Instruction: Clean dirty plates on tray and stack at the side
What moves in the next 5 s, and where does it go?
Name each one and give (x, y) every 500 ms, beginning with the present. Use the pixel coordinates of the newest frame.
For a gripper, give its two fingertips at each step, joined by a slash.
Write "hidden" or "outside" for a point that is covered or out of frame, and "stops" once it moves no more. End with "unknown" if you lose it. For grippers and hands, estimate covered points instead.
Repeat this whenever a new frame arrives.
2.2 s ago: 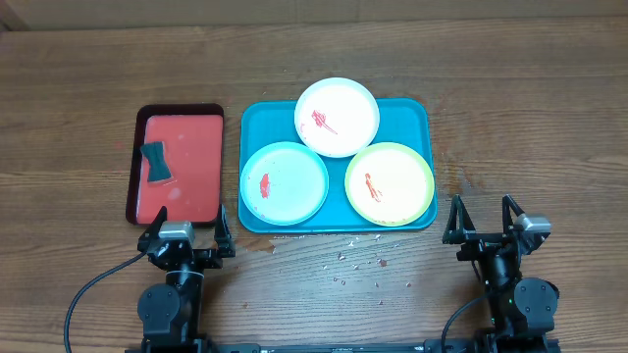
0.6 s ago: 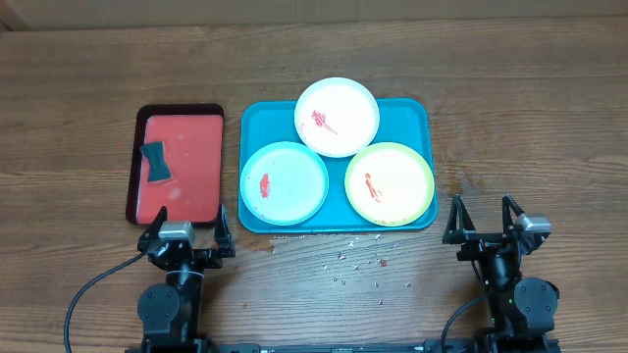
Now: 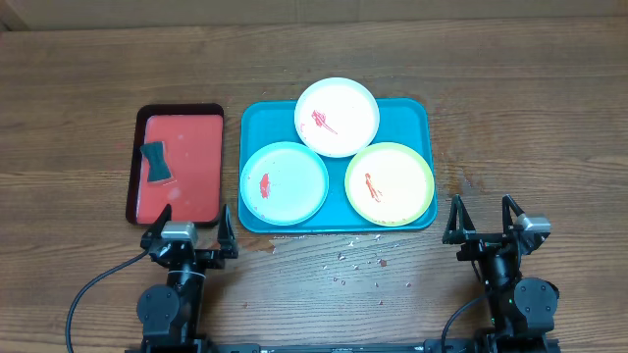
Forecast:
robot's left gripper: (170, 207)/(222, 207) (185, 192)/(242, 209) (159, 179)/(223, 191) (157, 118)/(218, 123) (110, 145)/(160, 123) (132, 158)/(168, 140) (146, 166)/(176, 150) (146, 174)/(176, 160) (169, 171)/(169, 171) (147, 157)/(185, 138) (167, 148)/(168, 148)

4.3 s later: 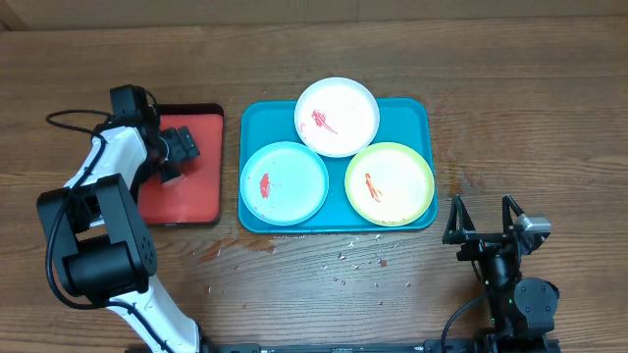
green and red sponge: (167, 163) (166, 165) (165, 168) (173, 168) (174, 172) (174, 172) (175, 173) (170, 163) (164, 146) (158, 131) (160, 120)
robot's left gripper: (149, 166)/(187, 147) (162, 147)/(169, 143) (157, 170)/(195, 151) (179, 173)/(179, 173) (174, 187)/(190, 178) (156, 178)/(194, 158) (167, 158)/(168, 158) (157, 188)/(193, 171) (175, 174)/(175, 174) (153, 127)/(153, 127) (180, 162)/(180, 162)

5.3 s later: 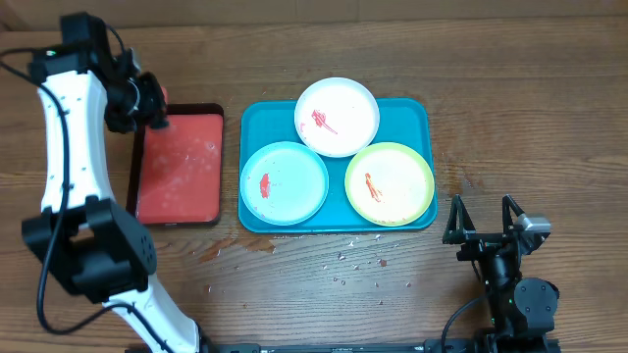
green and red sponge: (160, 109) (179, 156) (221, 155) (263, 154) (294, 173) (286, 166) (285, 173) (282, 174) (280, 175) stops
robot's left gripper: (162, 113)/(162, 113) (177, 157)/(177, 157) (198, 156)/(198, 156) (223, 119)/(223, 119) (293, 177)/(294, 177) (288, 166)/(288, 166) (287, 172)/(287, 172) (278, 178)/(279, 178) stops
robot's right gripper: (456, 196)/(503, 197) (456, 196)/(504, 197) (456, 196)/(503, 197) (456, 196)/(504, 197) (456, 196)/(504, 197) (472, 199)/(524, 182) (453, 142)/(508, 133) (373, 107)/(402, 110) (333, 136)/(353, 139) (321, 157)/(335, 158) (322, 175)/(335, 176)

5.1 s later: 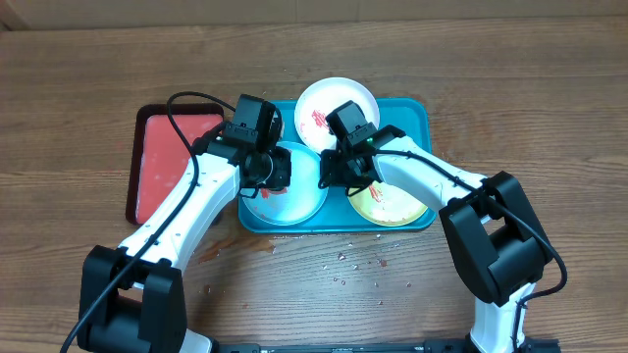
robot's left gripper: (278, 173)/(278, 173) (278, 184)/(279, 184) (286, 184)/(286, 184) (285, 184)/(285, 184) (256, 185)/(257, 185) (288, 172)/(293, 171) (279, 181)/(300, 179) (282, 179)/(294, 178) (267, 184)/(267, 184) (260, 156)/(260, 156) (278, 176)/(279, 176)

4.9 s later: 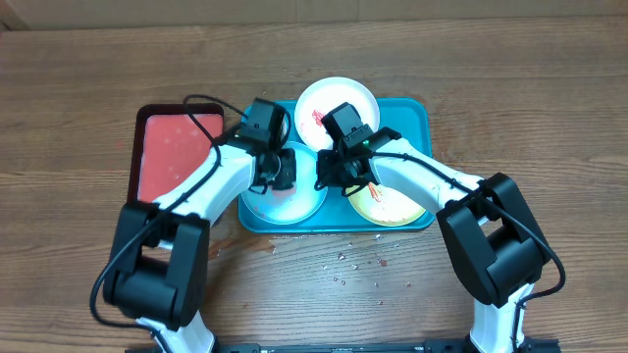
green and red sponge: (285, 177) (265, 177) (205, 152) (168, 136) (169, 140) (150, 144) stops
light blue plate: (284, 182) (283, 182) (278, 159) (274, 134) (276, 123) (274, 137) (278, 159) (393, 124) (485, 101) (485, 121) (485, 121)
robot's left gripper: (279, 173)/(279, 173) (244, 179)/(244, 179) (212, 119)/(212, 119) (156, 129)/(156, 128) (161, 135)/(161, 135) (141, 140)/(142, 140) stops
robot's right gripper: (326, 176)/(328, 176) (327, 176)/(327, 176) (324, 166)/(324, 166) (320, 113)/(320, 113) (302, 105)/(302, 105) (295, 115)/(295, 115) (301, 125)/(301, 125) (445, 87)/(445, 87) (528, 125)/(528, 125) (477, 99)/(503, 117) (373, 89)/(405, 91)

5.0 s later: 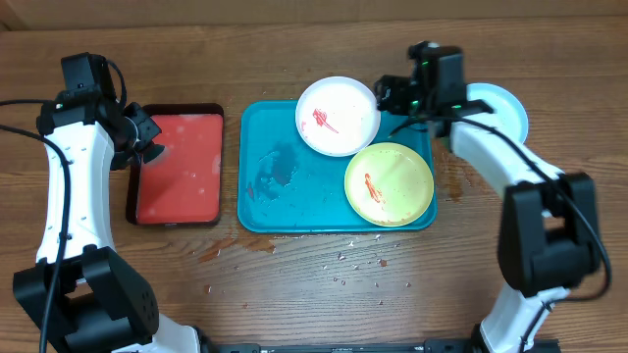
green and red sponge: (151, 145) (151, 145) (154, 144) (172, 138) (208, 137) (247, 141) (272, 141) (290, 142) (299, 146) (297, 147) (291, 148)
white plate: (338, 116) (338, 116) (311, 128) (295, 137) (292, 143) stops
robot's left gripper: (143, 142)/(143, 142) (143, 142)/(144, 142) (143, 142)/(144, 141) (157, 135)/(157, 135) (206, 122)/(206, 122) (247, 138)/(248, 138) (271, 130)/(272, 130) (293, 142)/(293, 142) (298, 137)/(298, 137) (298, 145)/(298, 145) (280, 142)/(280, 142)
robot's right gripper: (373, 89)/(405, 91) (366, 107)/(381, 106) (335, 140)/(347, 138) (332, 116)/(348, 114) (332, 134)/(338, 133) (331, 143)/(337, 144) (328, 122)/(347, 124) (339, 120)/(354, 121) (338, 125)/(352, 127) (337, 137)/(340, 137) (337, 138)/(337, 138)

